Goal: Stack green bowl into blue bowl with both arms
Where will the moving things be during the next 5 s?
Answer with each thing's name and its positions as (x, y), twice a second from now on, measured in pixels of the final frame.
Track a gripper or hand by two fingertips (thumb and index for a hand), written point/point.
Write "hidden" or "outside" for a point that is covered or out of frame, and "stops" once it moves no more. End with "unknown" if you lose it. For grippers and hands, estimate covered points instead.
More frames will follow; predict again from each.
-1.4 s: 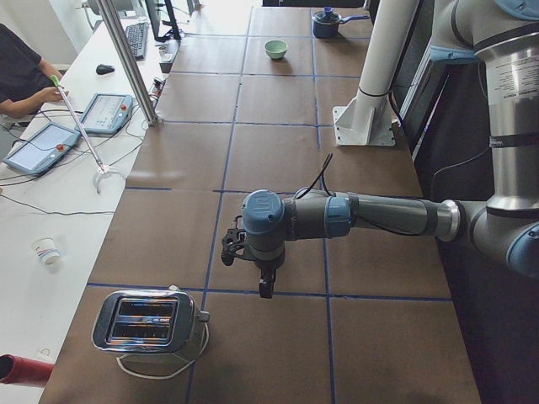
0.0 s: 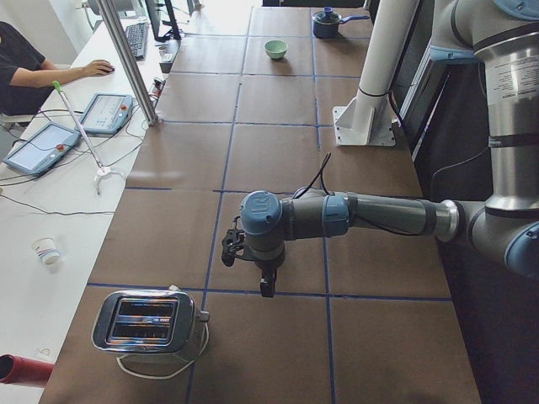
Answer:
blue bowl: hidden hidden hidden (260, 220) hidden hidden hidden hidden (275, 117) stops
left gripper: (267, 297)/(269, 288) (262, 287)/(263, 278) (257, 276)/(258, 268) (256, 263)/(256, 256) (251, 240)/(252, 233) (244, 215)/(246, 210) (249, 189)/(250, 185) (261, 162)/(262, 159) (274, 136)/(274, 132) (276, 126)/(277, 122) (274, 123)/(275, 119)
right gripper: outside outside outside outside outside (281, 9)/(281, 7) (281, 10)/(281, 7) (281, 10)/(281, 8) (281, 11)/(281, 8) (278, 19)/(279, 16) (275, 30)/(276, 27)
person's hand: (105, 66)/(115, 68) (105, 66)/(114, 68) (104, 66)/(114, 68) (92, 62)/(100, 59) (57, 44)/(60, 38) (22, 23)/(20, 17) outside outside outside outside outside

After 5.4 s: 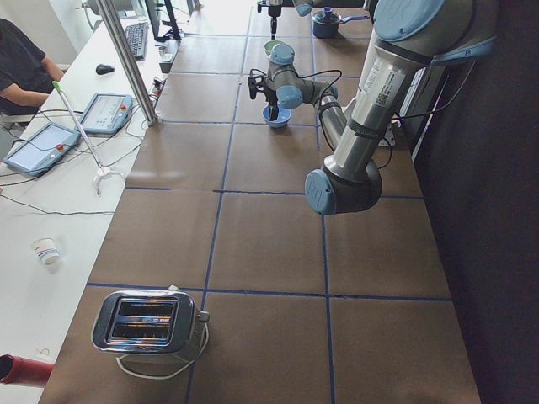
green bowl: (275, 49) (274, 50) (274, 51) (273, 52) hidden hidden hidden (275, 109) stops
left gripper: (272, 120)/(274, 116) (273, 118)/(274, 113) (273, 115)/(275, 111) (274, 114)/(276, 110) (275, 121)/(277, 116) (275, 125)/(277, 120) (275, 125)/(277, 120) (275, 125)/(277, 120) (275, 125)/(277, 120) (275, 130)/(277, 125) (274, 161)/(276, 155)
right gripper: (273, 40)/(274, 36) (273, 42)/(274, 39) (273, 45)/(274, 42) (273, 50)/(274, 47) (276, 68)/(277, 65) (278, 82)/(278, 80) (279, 91)/(279, 88) (279, 100)/(279, 97) (280, 105)/(280, 102) (284, 91)/(284, 87) (274, 64)/(275, 60)

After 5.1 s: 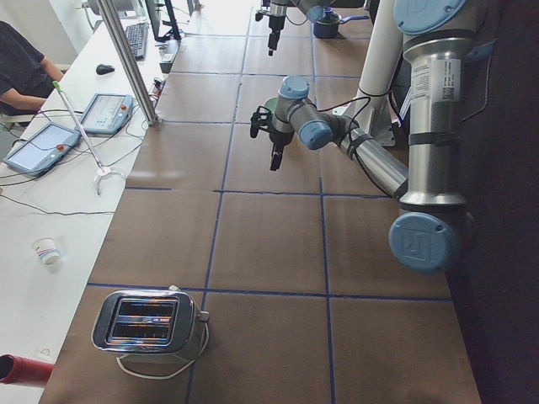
left gripper: (274, 171)/(275, 165) (255, 235)/(258, 228) (255, 256)/(258, 248) (258, 270)/(261, 262) (261, 284)/(264, 275) (266, 287)/(268, 277) (271, 289)/(273, 279) stops
right gripper: (270, 56)/(271, 52) (273, 21)/(273, 18) (273, 13)/(274, 11) (273, 11)/(274, 8) stops

